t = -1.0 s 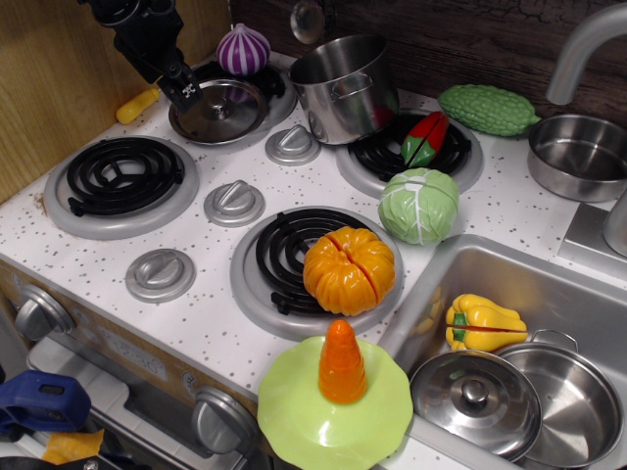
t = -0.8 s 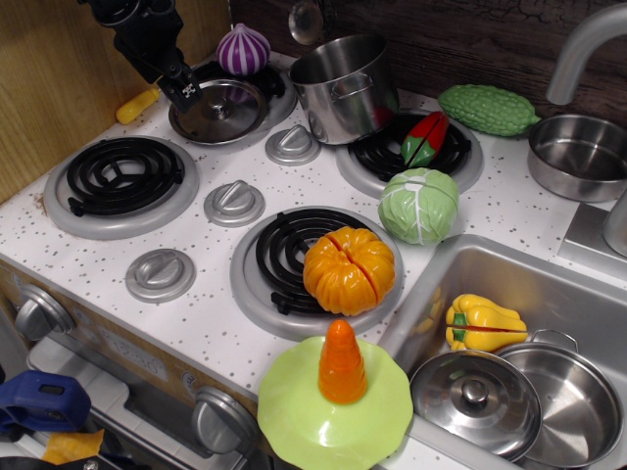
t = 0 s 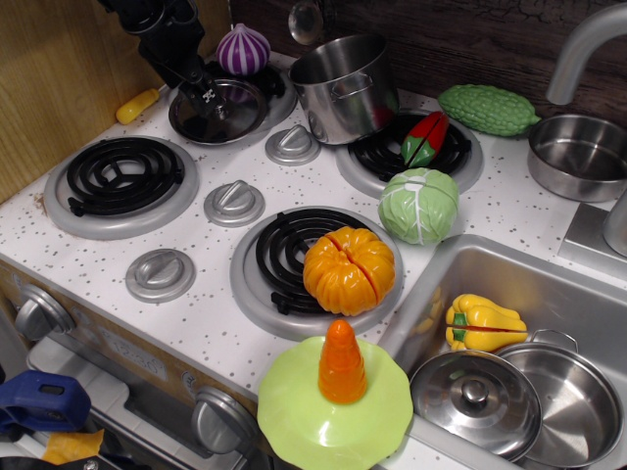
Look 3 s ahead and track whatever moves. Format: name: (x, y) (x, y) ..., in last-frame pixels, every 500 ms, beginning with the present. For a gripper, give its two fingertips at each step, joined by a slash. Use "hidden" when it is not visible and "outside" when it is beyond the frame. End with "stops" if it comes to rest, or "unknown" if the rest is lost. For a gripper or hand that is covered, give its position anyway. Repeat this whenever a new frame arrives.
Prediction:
small steel pot lid: (218, 112) (218, 112) (218, 112) (215, 106) (218, 109) (190, 86) (168, 104)
black robot gripper: (203, 116)/(213, 111) (210, 112)/(221, 108) (212, 108)/(229, 112) (213, 108)/(229, 109) (218, 112)/(233, 108) (191, 86)/(205, 82) (169, 102)/(183, 101)

